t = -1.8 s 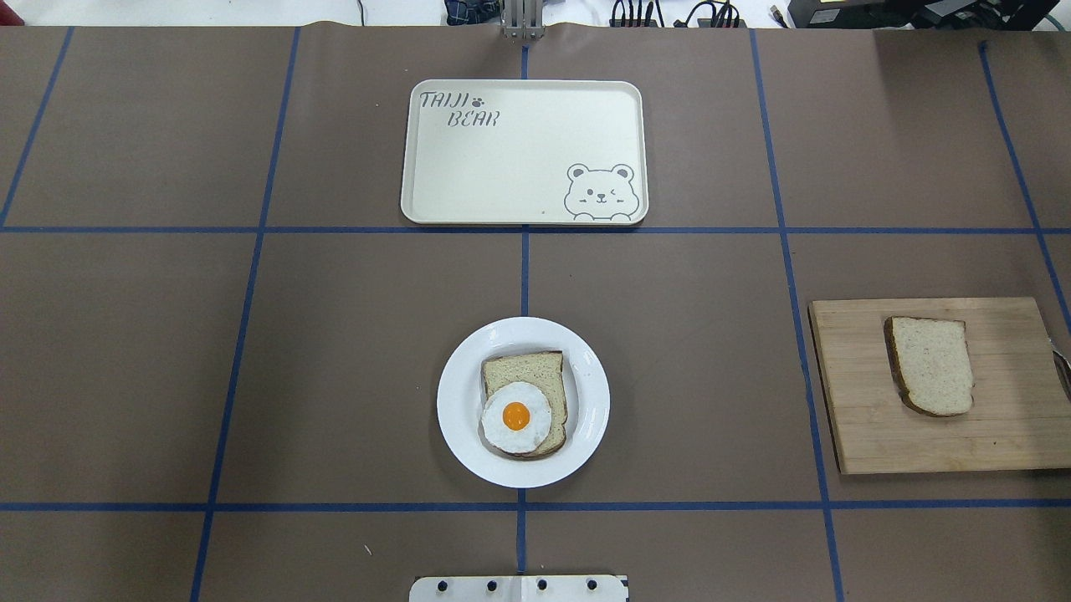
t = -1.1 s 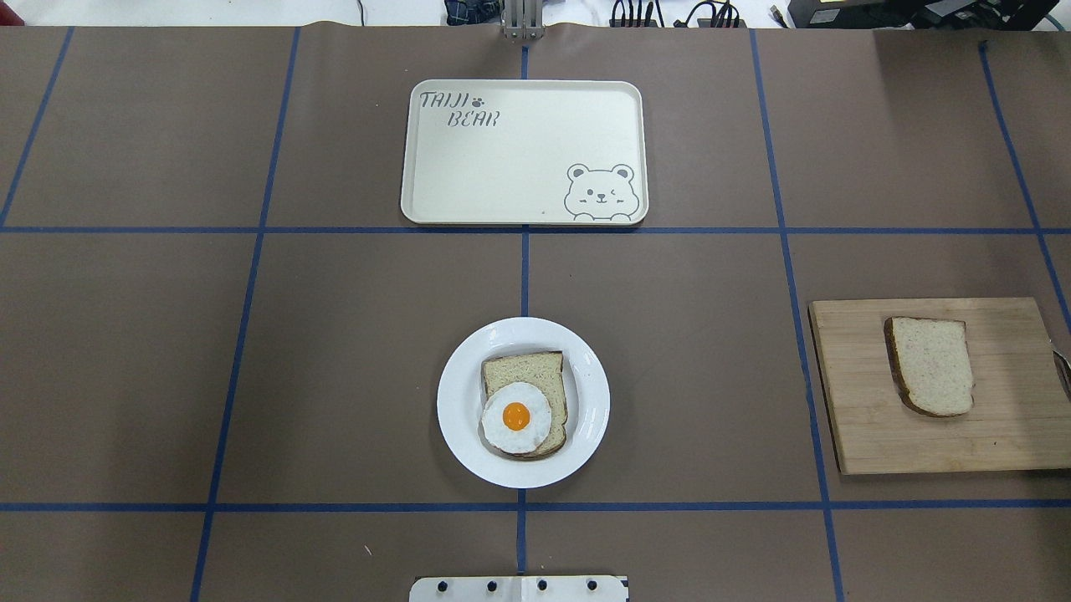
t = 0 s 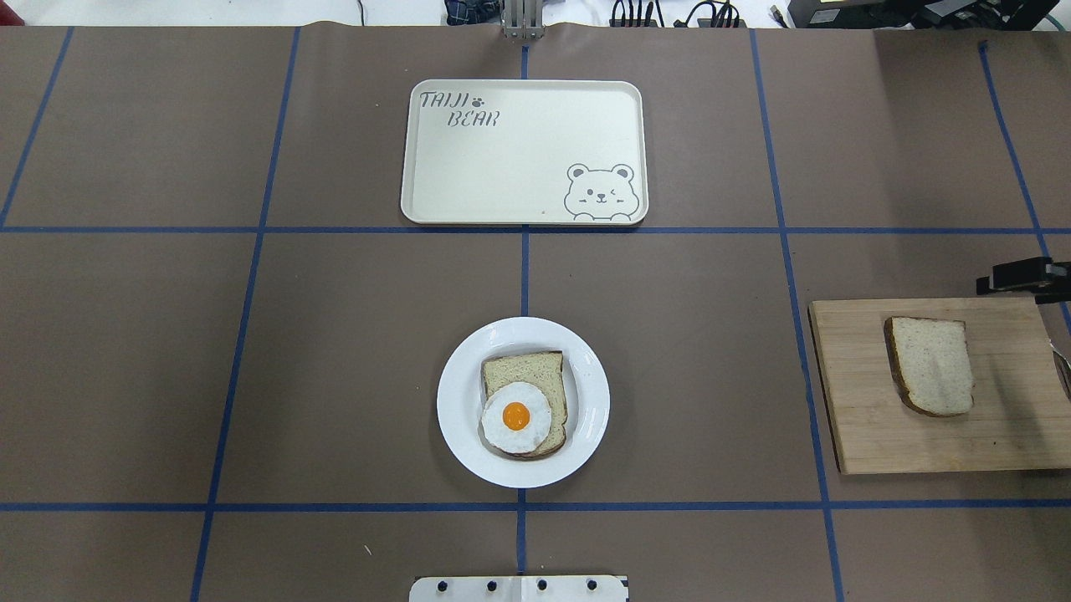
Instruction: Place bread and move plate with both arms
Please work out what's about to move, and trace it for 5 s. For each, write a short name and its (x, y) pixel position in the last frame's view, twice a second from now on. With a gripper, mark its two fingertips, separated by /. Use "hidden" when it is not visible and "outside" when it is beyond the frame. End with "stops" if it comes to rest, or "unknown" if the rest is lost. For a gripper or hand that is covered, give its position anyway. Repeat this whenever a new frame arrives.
plain bread slice: (930, 365) (930, 365) (930, 365) (930, 366) (930, 367) (929, 368) (862, 329) (795, 291) (728, 253) (599, 296) (504, 390)
robot's right gripper: (986, 287)/(1042, 296) (945, 315)/(988, 320) (936, 328)/(972, 331) (938, 339)/(969, 341) (947, 341)/(949, 341) (957, 335)/(960, 335) (982, 300)/(983, 301) (927, 236)/(928, 236) (767, 212)/(768, 212) (632, 255)/(634, 255) (538, 349)/(540, 349)

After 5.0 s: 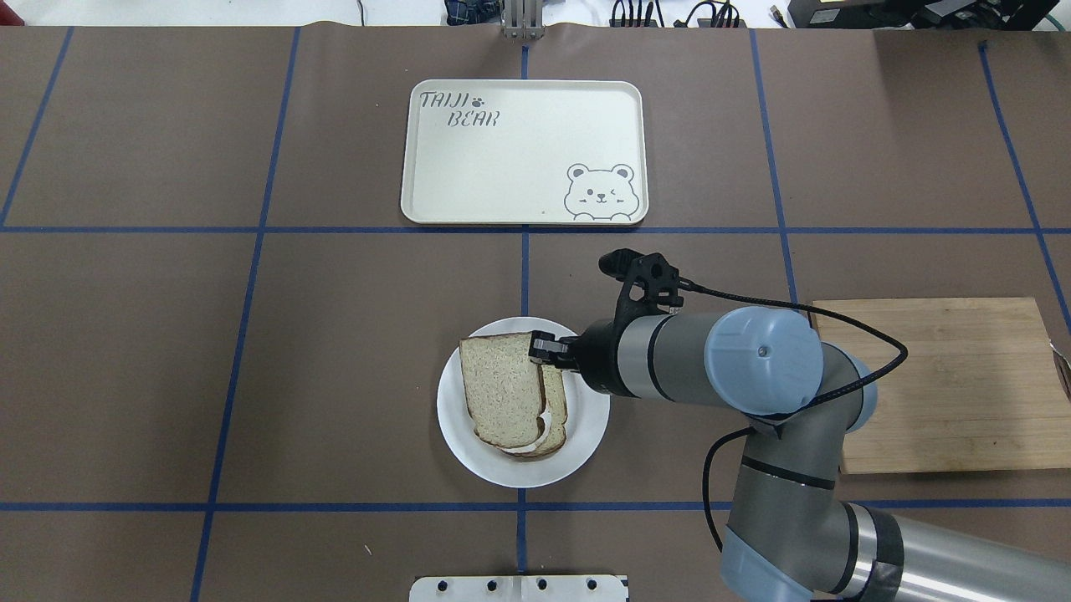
plain bread slice: (504, 390) (514, 400) (524, 410) stops
robot's left gripper: outside outside outside outside outside (145, 198)/(193, 197) (299, 292)/(346, 284) (370, 369)/(412, 359) (415, 429)/(453, 421) (448, 446)/(466, 442) (456, 446)/(472, 442)
robot's right gripper: (538, 348)/(540, 349) (551, 372)/(553, 373) (558, 365)/(569, 366) (606, 265)/(664, 279) (784, 190)/(847, 195) (1044, 210)/outside outside outside outside stops

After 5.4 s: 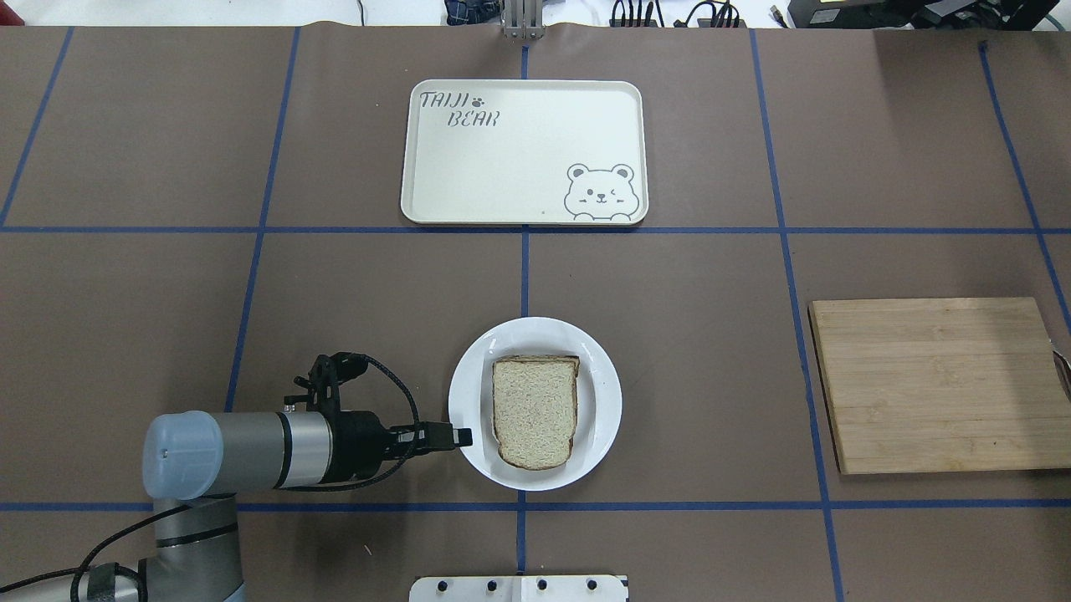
plain bread slice: (535, 413) (537, 413) (540, 413) (541, 413) (548, 411) (560, 401) (571, 359) (555, 242) (535, 154) (524, 118) (531, 117)
round white plate: (535, 403) (537, 405) (538, 405) (539, 405) (546, 403) (558, 394) (566, 355) (550, 245) (528, 161) (514, 124) (520, 122)
yellowish bread slice: (537, 406) (539, 408) (540, 408) (541, 408) (548, 406) (560, 399) (570, 362) (553, 250) (532, 165) (518, 128) (523, 127)
fried egg: hidden hidden hidden hidden hidden (548, 408) (558, 369) (546, 257) (530, 172) (519, 135) (525, 134)
robot's left gripper: (456, 440)/(473, 435) (452, 419)/(468, 414) (460, 409)/(476, 403) (471, 407)/(485, 401) (477, 408)/(486, 404) (492, 403)/(494, 402) (505, 377)/(507, 376) (504, 281)/(505, 279) (481, 183)/(482, 181) (477, 157)/(478, 154) (485, 157)/(487, 155)

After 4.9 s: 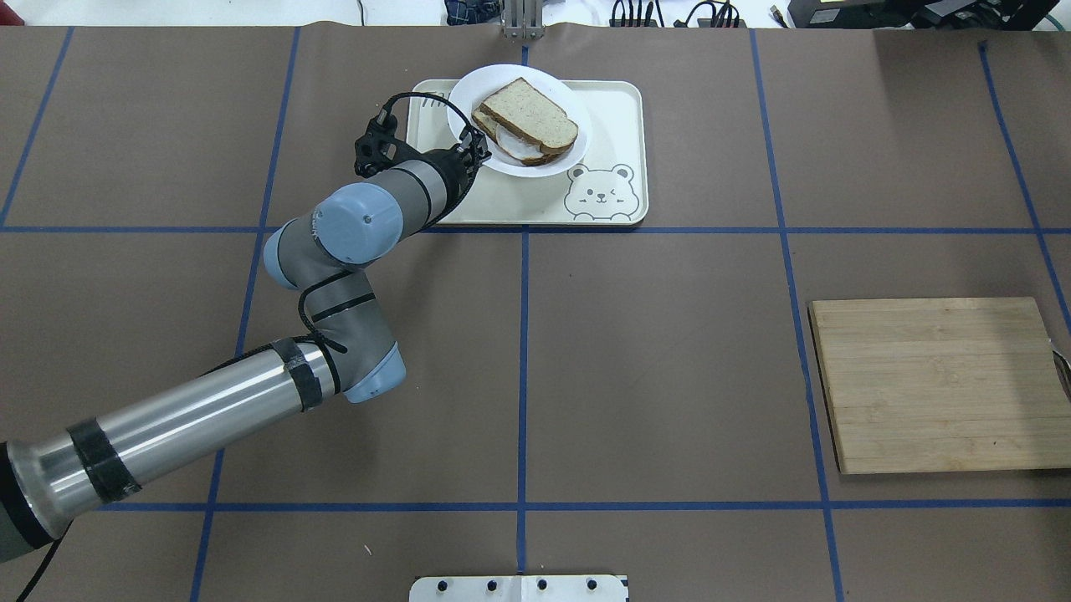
robot's left gripper: (484, 156)/(485, 153) (485, 161)/(489, 154) (455, 187)/(485, 151) (420, 214)/(470, 194) (315, 185)/(379, 204) (91, 141)/(154, 176) outside outside outside outside outside

